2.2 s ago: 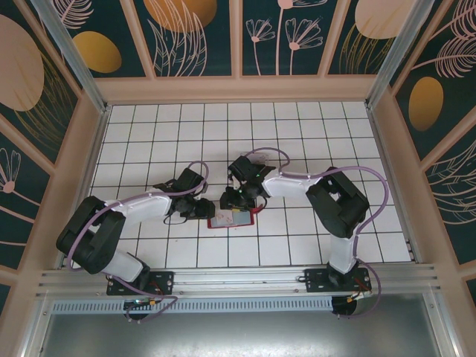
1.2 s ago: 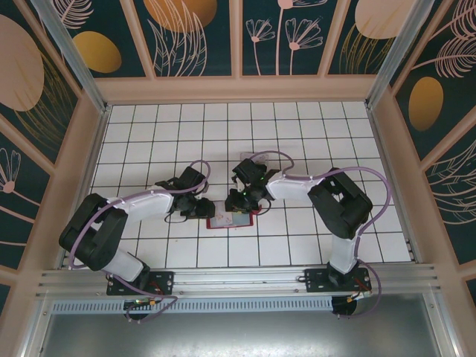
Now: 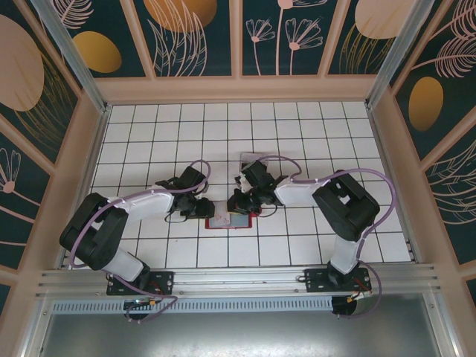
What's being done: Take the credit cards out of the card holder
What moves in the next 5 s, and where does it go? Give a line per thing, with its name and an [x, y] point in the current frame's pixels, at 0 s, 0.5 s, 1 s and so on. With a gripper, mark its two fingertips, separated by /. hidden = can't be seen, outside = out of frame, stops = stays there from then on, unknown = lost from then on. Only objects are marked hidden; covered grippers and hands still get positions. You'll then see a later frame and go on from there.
pale pink patterned card: [222, 214] [227, 211] [233, 208] [239, 205] [247, 191] [252, 171] hidden hidden hidden [254, 156] [254, 156]
robot's right gripper: [228, 210]/[229, 211] [234, 209]/[234, 209] [240, 206]/[240, 206] [244, 200]/[245, 200] [250, 187]/[250, 187] [260, 173]/[260, 173] [263, 163]/[263, 162] [258, 155]/[258, 155] [256, 152]/[256, 152] [257, 155]/[257, 155] [254, 159]/[254, 159]

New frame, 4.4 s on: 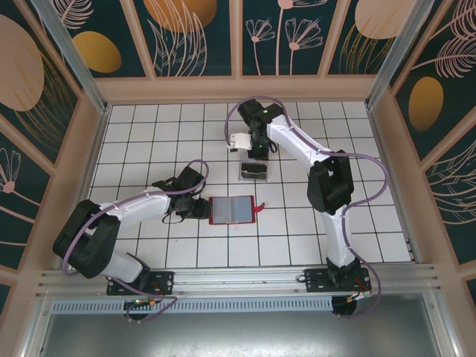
robot's left gripper: [197, 213]/[207, 213] [197, 213]/[207, 213] [196, 214]/[207, 214] [196, 213]/[207, 213] [196, 214]/[207, 214] [195, 214]/[206, 215] [195, 214]/[206, 214] [196, 211]/[206, 212] [198, 205]/[209, 205] [197, 198]/[209, 198] [175, 189]/[188, 187]
robot's right gripper: [256, 155]/[256, 155] [254, 158]/[254, 158] [253, 160]/[253, 155] [253, 157]/[253, 149] [251, 160]/[253, 149] [252, 156]/[253, 145] [252, 148]/[254, 138] [243, 144]/[246, 141] [244, 163]/[245, 163] [236, 183]/[238, 183] [224, 196]/[226, 196]

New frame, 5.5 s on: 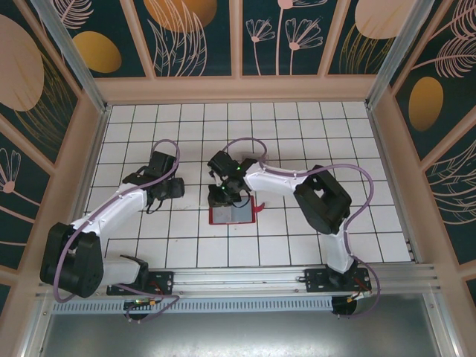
robot's left gripper: [165, 189]/[178, 188] [164, 189]/[178, 188] [165, 189]/[178, 188] [165, 189]/[179, 188] [168, 190]/[182, 189] [172, 191]/[185, 189] [189, 197]/[200, 196] [204, 201]/[214, 200] [210, 208]/[218, 208] stops
robot's right gripper: [213, 205]/[216, 205] [212, 210]/[217, 209] [215, 210]/[222, 210] [225, 210]/[233, 209] [231, 209]/[241, 207] [236, 207]/[247, 205] [245, 207]/[256, 206] [248, 203]/[259, 203] [233, 204]/[243, 205] [227, 204]/[236, 205] [226, 207]/[235, 209]

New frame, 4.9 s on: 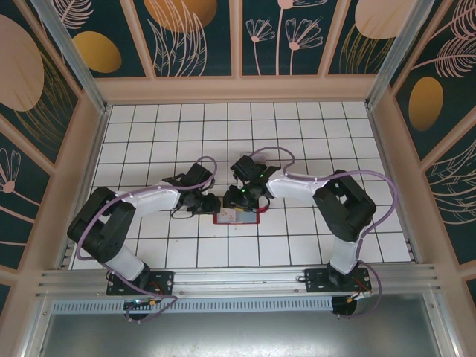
robot's right gripper: [227, 206]/[235, 208] [227, 208]/[236, 209] [229, 207]/[238, 209] [234, 205]/[242, 207] [235, 207]/[243, 209] [234, 206]/[239, 207] [236, 208]/[240, 210] [233, 210]/[236, 211] [234, 209]/[235, 209] [240, 209]/[241, 209] [240, 208]/[241, 208]

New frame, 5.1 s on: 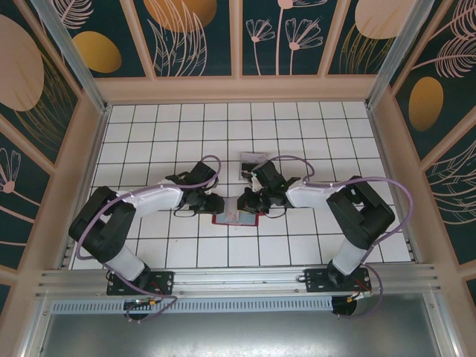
pale pink patterned card: [232, 210] [228, 211] [228, 211] [228, 211] [231, 211] [237, 209] [251, 198] [251, 176] hidden [258, 154] [256, 153]
robot's left gripper: [210, 209]/[220, 209] [210, 211]/[220, 212] [208, 211]/[219, 212] [208, 211]/[218, 212] [208, 212]/[218, 213] [208, 211]/[219, 213] [205, 212]/[215, 213] [203, 207]/[214, 209] stops
robot's right gripper: [238, 209]/[239, 209] [233, 211]/[235, 211] [233, 211]/[235, 211] [234, 211]/[236, 212] [238, 210]/[239, 210] [245, 207]/[245, 207] [254, 196]/[254, 196] [255, 175]/[255, 175] [258, 163]/[258, 162] [260, 156]/[260, 156] [256, 153]/[256, 152]

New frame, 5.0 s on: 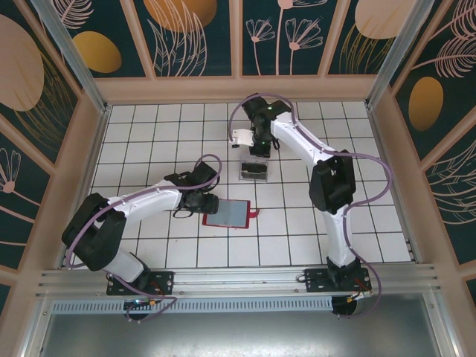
robot's left gripper: [200, 206]/[212, 207] [199, 206]/[212, 208] [198, 205]/[211, 207] [198, 205]/[212, 206] [198, 205]/[212, 206] [198, 199]/[212, 200] [198, 197]/[213, 198] [198, 197]/[213, 198] [196, 197]/[211, 198] [168, 176]/[195, 173] [132, 164]/[159, 158]
robot's right gripper: [256, 153]/[256, 152] [256, 161]/[256, 156] [258, 155]/[260, 143] [256, 166]/[258, 147] [260, 162]/[263, 144] [259, 148]/[264, 129] [255, 152]/[260, 133] [253, 156]/[257, 138] [249, 145]/[255, 128] [262, 138]/[279, 118] [293, 161]/[317, 152]

